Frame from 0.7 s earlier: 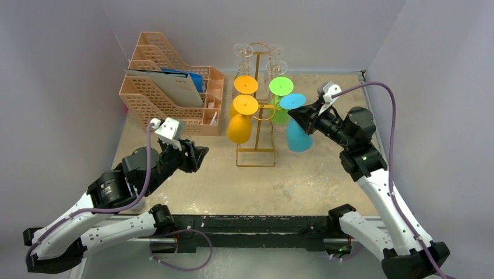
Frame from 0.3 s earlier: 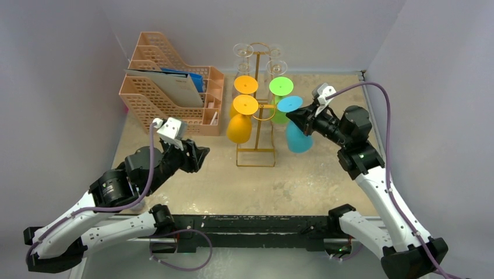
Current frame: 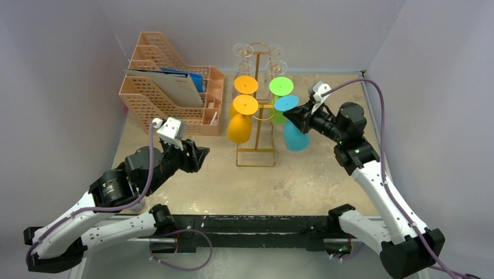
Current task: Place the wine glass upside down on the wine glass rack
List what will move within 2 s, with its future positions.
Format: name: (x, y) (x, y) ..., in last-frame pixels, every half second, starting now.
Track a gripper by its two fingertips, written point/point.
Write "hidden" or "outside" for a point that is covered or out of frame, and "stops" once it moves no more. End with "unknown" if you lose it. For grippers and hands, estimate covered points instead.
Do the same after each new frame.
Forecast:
blue wine glass: (293, 125) (289, 125) (277, 120) stops
robot's left gripper: (197, 143)/(208, 148) (197, 144)/(208, 149) (196, 145)/(207, 150) (188, 143)/(203, 148) (142, 136)/(164, 140)
robot's right gripper: (285, 111)/(285, 111) (280, 112)/(280, 112) (277, 121)/(283, 113) (288, 137)/(297, 128) (315, 133)/(340, 129)

